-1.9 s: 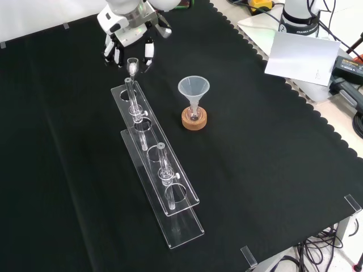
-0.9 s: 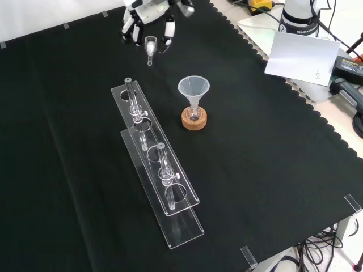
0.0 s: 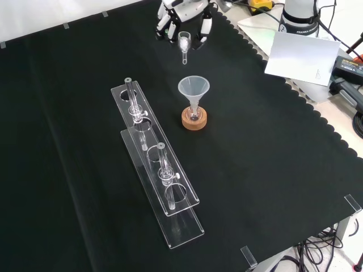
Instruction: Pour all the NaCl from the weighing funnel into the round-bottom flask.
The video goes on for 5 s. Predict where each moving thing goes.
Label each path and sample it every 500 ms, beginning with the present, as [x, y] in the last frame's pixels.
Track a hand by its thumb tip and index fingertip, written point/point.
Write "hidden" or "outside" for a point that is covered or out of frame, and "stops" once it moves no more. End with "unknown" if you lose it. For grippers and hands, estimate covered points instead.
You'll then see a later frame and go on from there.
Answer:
glass weighing funnel: [184, 45] [189, 52] [194, 58] [194, 61] [194, 61] [194, 61] [196, 63] [198, 55] [194, 55] [189, 57] [191, 62]
white five-fingered robot hand: [197, 46]/[173, 41] [202, 53]/[178, 49] [206, 59]/[181, 56] [206, 61]/[181, 59] [206, 62]/[181, 60] [207, 61]/[181, 60] [208, 63]/[183, 62] [211, 56]/[185, 53] [207, 55]/[181, 53] [202, 56]/[177, 54] [205, 61]/[179, 59]

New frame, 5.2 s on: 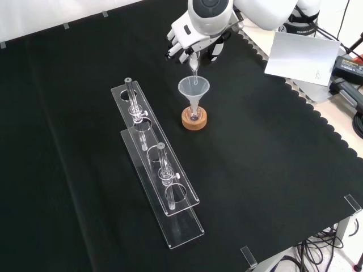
white five-fingered robot hand: [208, 63]/[181, 62] [206, 62]/[181, 62] [205, 61]/[180, 62] [204, 61]/[180, 63] [204, 60]/[180, 63] [204, 60]/[181, 64] [205, 62]/[183, 66] [205, 63]/[184, 69] [205, 63]/[184, 68] [204, 60]/[182, 64] [203, 58]/[179, 60]

